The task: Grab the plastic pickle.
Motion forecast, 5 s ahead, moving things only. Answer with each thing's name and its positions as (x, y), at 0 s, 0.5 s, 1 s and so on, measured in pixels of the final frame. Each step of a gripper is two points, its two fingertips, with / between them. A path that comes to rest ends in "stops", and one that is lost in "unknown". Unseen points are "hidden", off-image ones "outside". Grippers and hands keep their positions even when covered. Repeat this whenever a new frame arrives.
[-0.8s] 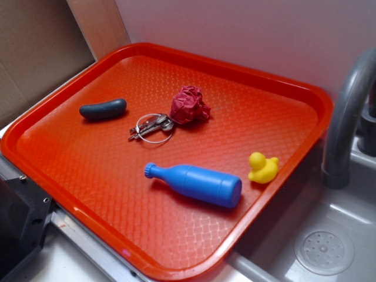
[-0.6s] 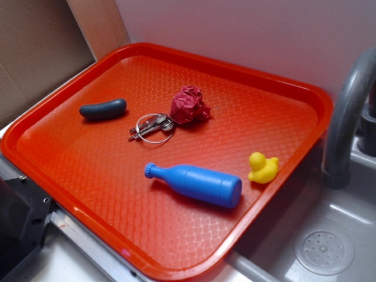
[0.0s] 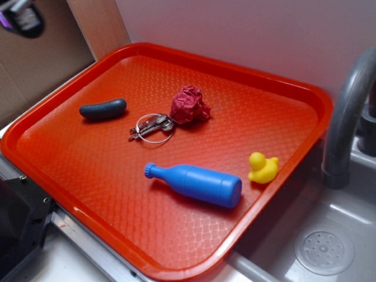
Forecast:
dark green plastic pickle: (103, 109) (103, 110) (103, 112) (104, 113) (103, 113) (97, 113) (89, 115) (85, 115) (85, 115) (86, 117) (85, 118)
robot's right gripper: (23, 19)/(40, 21) (100, 52)/(106, 72) (124, 95)/(129, 120) (130, 98)/(134, 124) (131, 104)/(134, 119) (131, 109)/(133, 117) (106, 88)/(116, 98) (77, 61)/(93, 75) (67, 79)/(83, 96) (84, 100)/(94, 123) (98, 105)/(105, 123)

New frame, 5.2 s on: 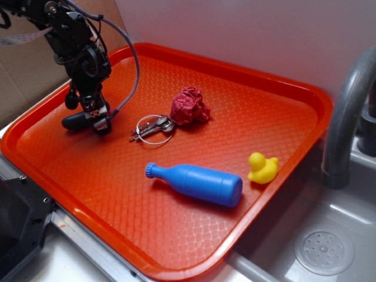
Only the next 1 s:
dark green plastic pickle: (85, 118) (58, 82) (16, 32)
robot's right gripper: (99, 105)/(105, 121) (74, 84)/(87, 93) (31, 27)/(55, 25)

